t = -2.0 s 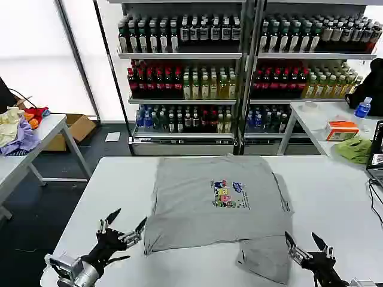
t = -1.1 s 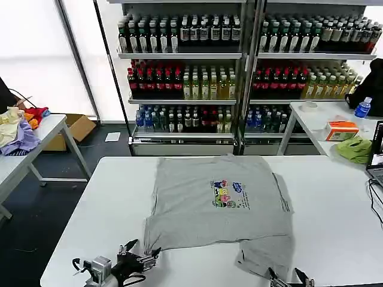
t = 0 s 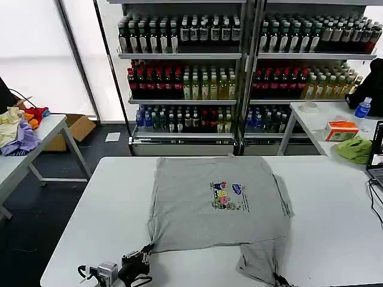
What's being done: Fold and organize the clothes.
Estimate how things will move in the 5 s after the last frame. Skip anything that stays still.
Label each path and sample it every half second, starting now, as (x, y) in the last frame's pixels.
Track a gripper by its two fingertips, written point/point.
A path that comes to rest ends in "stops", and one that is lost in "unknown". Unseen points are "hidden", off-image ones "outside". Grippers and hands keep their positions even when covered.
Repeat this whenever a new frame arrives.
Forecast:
gray printed shirt: (221, 208) (218, 215) (218, 210) (215, 196) (215, 194) (215, 194) (216, 194) (216, 196) (212, 206) (207, 221) (207, 221)
robot's left gripper: (154, 247)/(155, 247) (147, 254)/(148, 254) (146, 234)/(146, 234) (150, 202)/(150, 202) (143, 190)/(160, 194) (141, 203)/(159, 207) (156, 219)/(156, 219) (152, 223)/(153, 223) (143, 237)/(144, 237) (117, 247)/(139, 252) (105, 223)/(126, 228)
robot's right gripper: (275, 272)/(275, 272) (274, 276)/(274, 276) (274, 231)/(274, 231) (276, 193)/(276, 193) (254, 179)/(273, 179) (270, 204)/(291, 205) (284, 221)/(284, 221) (282, 225)/(282, 225) (280, 241)/(280, 241) (274, 248)/(298, 248) (282, 203)/(304, 201)

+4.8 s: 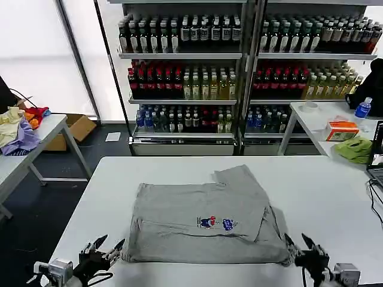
gray printed shirt: (207, 221) (207, 221) (207, 221) (207, 221) (207, 221) (207, 220) (205, 218) (205, 224) (207, 234) stops
robot's left gripper: (106, 235)/(129, 240) (113, 202)/(132, 208) (130, 184)/(145, 189) (137, 181)/(151, 185) (148, 186)/(149, 186) (147, 182)/(148, 182) (142, 175)/(142, 175) (135, 191)/(135, 192) (123, 215)/(143, 223) (120, 220)/(141, 224) (131, 231)/(139, 230)
robot's right gripper: (283, 223)/(307, 223) (268, 179)/(286, 176) (244, 165)/(258, 161) (233, 167)/(247, 164) (239, 169)/(239, 169) (240, 161)/(240, 161) (250, 154)/(250, 154) (261, 186)/(261, 186) (258, 216)/(278, 215) (280, 206)/(301, 206) (291, 207)/(313, 207)

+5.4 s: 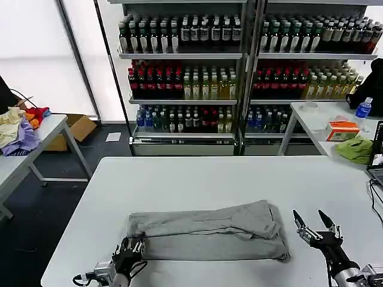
gray printed shirt: (207, 234) (184, 233) (154, 230) (131, 226) (150, 227) (152, 230) (152, 230) (152, 230) (152, 230) (153, 230) (148, 227)
robot's left gripper: (139, 236)/(139, 236) (133, 232)/(133, 232) (75, 214)/(76, 214) (68, 189)/(68, 189) (135, 193)/(135, 193) (165, 214)/(184, 219) (161, 208)/(181, 212) (116, 202)/(136, 202) (115, 219)/(123, 218) (128, 225)/(128, 225) (121, 214)/(122, 214)
robot's right gripper: (294, 208)/(316, 208) (292, 208)/(313, 207) (292, 209)/(314, 209) (293, 211)/(315, 211) (294, 213)/(316, 214) (295, 215)/(317, 215) (292, 213)/(314, 214) (286, 215)/(307, 215) (282, 213)/(303, 213) (282, 211)/(303, 211) (282, 209)/(303, 209)

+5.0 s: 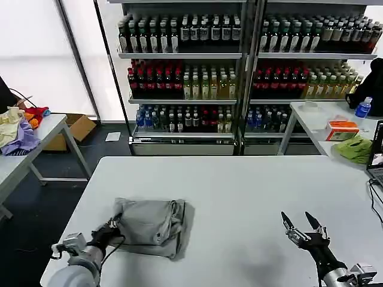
gray printed shirt: (148, 227) (142, 218) (136, 209) (140, 206) (159, 211) (159, 212) (158, 212) (157, 212) (166, 214) (189, 216) (210, 216)
robot's left gripper: (121, 214)/(122, 214) (59, 194)/(59, 194) (94, 184)/(94, 184) (164, 194)/(183, 196) (167, 182)/(187, 184) (133, 180)/(154, 180) (112, 183)/(133, 181) (105, 185)/(126, 183) (102, 187)/(123, 184) (107, 186)/(128, 183) (110, 187)/(131, 184)
robot's right gripper: (282, 209)/(303, 209) (277, 209)/(297, 208) (278, 211)/(299, 211) (278, 211)/(300, 211) (242, 203)/(262, 202) (198, 193)/(215, 191) (178, 197)/(195, 195) (182, 200)/(182, 200) (188, 204)/(188, 204) (217, 209)/(233, 208) (237, 198)/(255, 195)

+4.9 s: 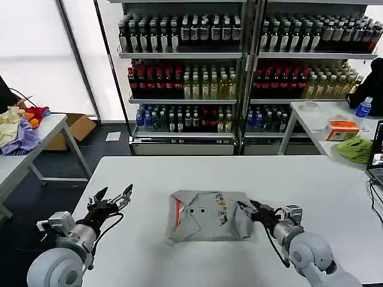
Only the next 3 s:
robot's left gripper: (111, 187)/(132, 184) (111, 188)/(132, 185) (108, 194)/(129, 190) (105, 195)/(126, 191) (102, 191)/(122, 189) (101, 192)/(124, 196) (101, 196)/(125, 203)
robot's right gripper: (235, 201)/(252, 199) (222, 186)/(240, 182) (217, 206)/(236, 202) (230, 183)/(251, 181) (275, 170)/(297, 169) (288, 186)/(311, 183) (289, 196)/(311, 193)

